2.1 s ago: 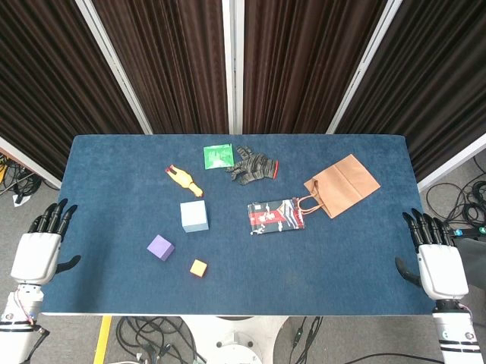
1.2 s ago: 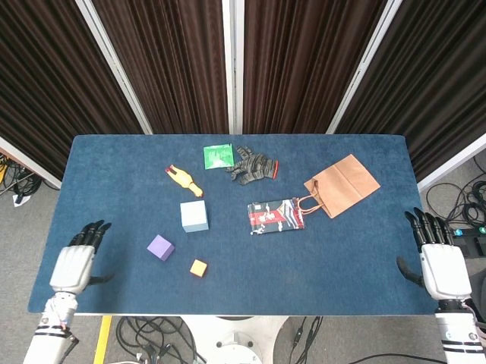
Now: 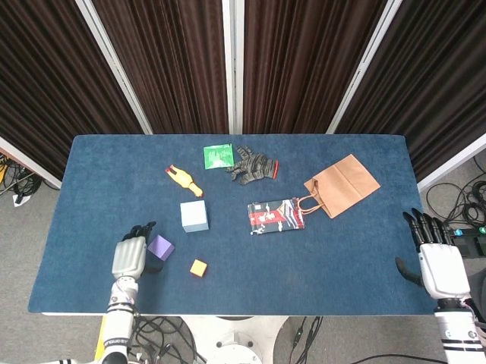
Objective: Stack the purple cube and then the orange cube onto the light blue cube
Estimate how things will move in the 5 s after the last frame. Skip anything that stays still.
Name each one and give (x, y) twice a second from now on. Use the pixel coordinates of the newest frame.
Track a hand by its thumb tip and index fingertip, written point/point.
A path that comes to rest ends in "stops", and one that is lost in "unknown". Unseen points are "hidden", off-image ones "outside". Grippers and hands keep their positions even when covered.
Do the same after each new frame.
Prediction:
purple cube: (161, 248) (161, 248) (161, 248) (161, 248) (161, 248) (160, 246) (157, 233) (160, 213) (184, 216) (195, 215) (195, 213)
left robot hand: (160, 268)/(156, 223) (161, 265)/(154, 221) (165, 264)/(157, 220) (165, 260)/(156, 218) (165, 258)/(157, 217) (166, 256)/(156, 214) (161, 245)/(156, 202) (160, 227)/(168, 180) (185, 230)/(201, 187) (194, 229)/(214, 191) (193, 226)/(213, 189)

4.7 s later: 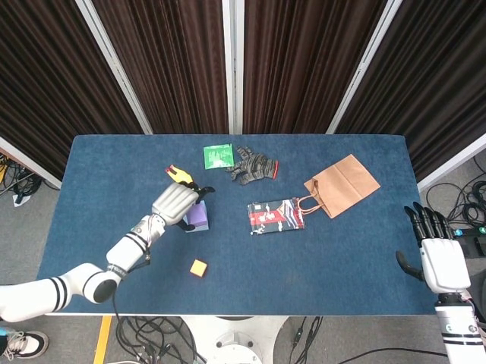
left robot hand: (194, 227)/(214, 190) (192, 225)/(213, 188) (191, 223)/(212, 187) (190, 223)/(210, 187) (188, 219)/(208, 184) (171, 222)/(189, 177) (147, 259)/(164, 229) (142, 287)/(162, 262) (163, 286)/(185, 265) (176, 284)/(199, 263) (188, 282)/(211, 260)
right robot hand: (396, 252)/(405, 207) (396, 252)/(404, 207) (396, 251)/(405, 206) (397, 250)/(405, 206) (397, 250)/(405, 206) (399, 251)/(408, 206) (396, 252)/(403, 207) (393, 253)/(399, 208) (396, 250)/(402, 206) (399, 248)/(408, 204) (403, 246)/(414, 201)

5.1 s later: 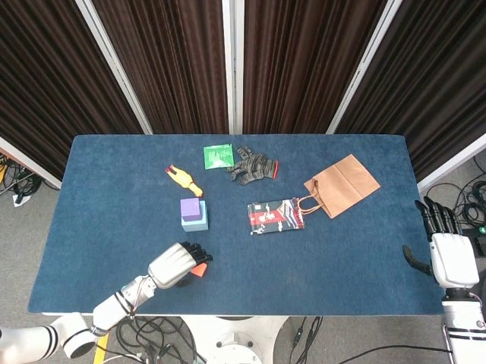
orange cube: (198, 268) (198, 268) (198, 268) (193, 266) (165, 244) (163, 220) (183, 209) (190, 207) stops
left robot hand: (189, 282)/(213, 259) (192, 280)/(215, 259) (193, 278)/(213, 261) (188, 276)/(207, 258) (163, 253)/(176, 234) (163, 229)/(173, 209) (183, 219)/(193, 198) (190, 216)/(201, 196) (190, 216)/(201, 197) (191, 213)/(201, 194) (190, 212)/(199, 194)

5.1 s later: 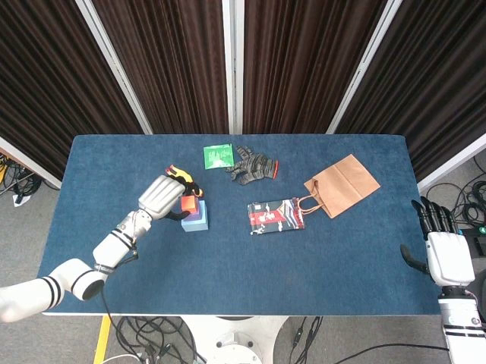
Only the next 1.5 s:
left robot hand: (190, 212)/(199, 194) (182, 218)/(200, 182) (125, 216)/(135, 176) (86, 246)/(85, 203)
right robot hand: (402, 245)/(412, 201) (402, 245)/(412, 201) (397, 248)/(406, 203) (393, 249)/(402, 206)

